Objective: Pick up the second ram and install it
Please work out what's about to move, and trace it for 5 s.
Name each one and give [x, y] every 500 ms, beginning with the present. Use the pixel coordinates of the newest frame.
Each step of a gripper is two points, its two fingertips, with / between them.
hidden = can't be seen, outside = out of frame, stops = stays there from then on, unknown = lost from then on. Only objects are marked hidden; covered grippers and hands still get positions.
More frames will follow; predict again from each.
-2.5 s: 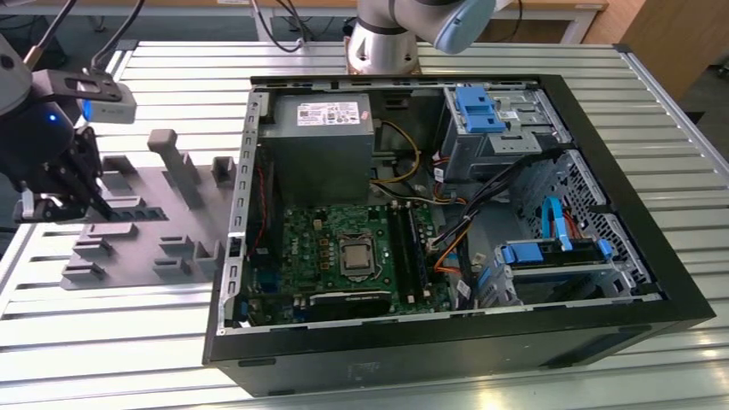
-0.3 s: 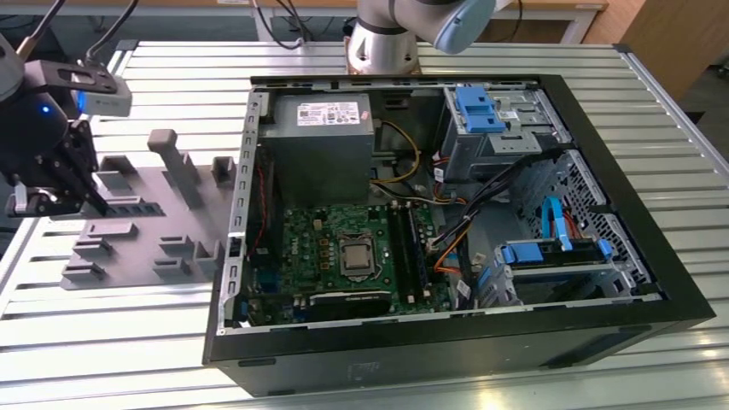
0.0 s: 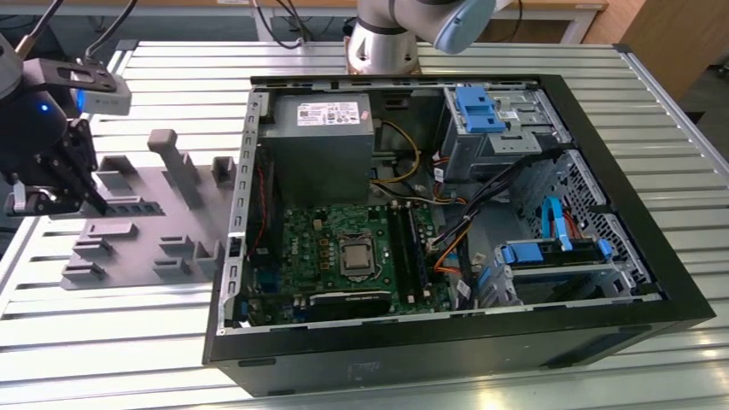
green RAM stick: [102, 211] [102, 209] [101, 208] [100, 206] [99, 205] [98, 204] [98, 203] [97, 201] [95, 199] stops
gripper: [103, 214]/[102, 216] [102, 213]/[101, 215] [101, 211]/[100, 214] [100, 210]/[99, 213] [100, 209]/[98, 212] [98, 207]/[97, 210] [97, 206]/[96, 209] [96, 204]/[95, 207] [94, 203]/[93, 205] stops

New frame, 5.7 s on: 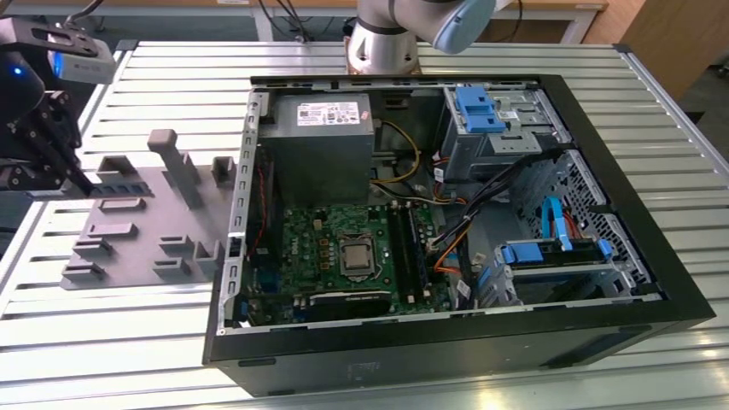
green RAM stick: [90, 191] [88, 189] [86, 186] [83, 183] [80, 180] [77, 176] [74, 173] [71, 169] [68, 165] [65, 161] [61, 157]
gripper: [89, 195]/[88, 198] [87, 193]/[86, 196] [85, 190]/[84, 193] [83, 188]/[82, 190] [80, 184]/[79, 187] [78, 181]/[77, 184] [75, 177]/[74, 180] [72, 174]/[71, 176] [69, 170]/[67, 172] [66, 166]/[64, 168] [63, 162]/[61, 165]

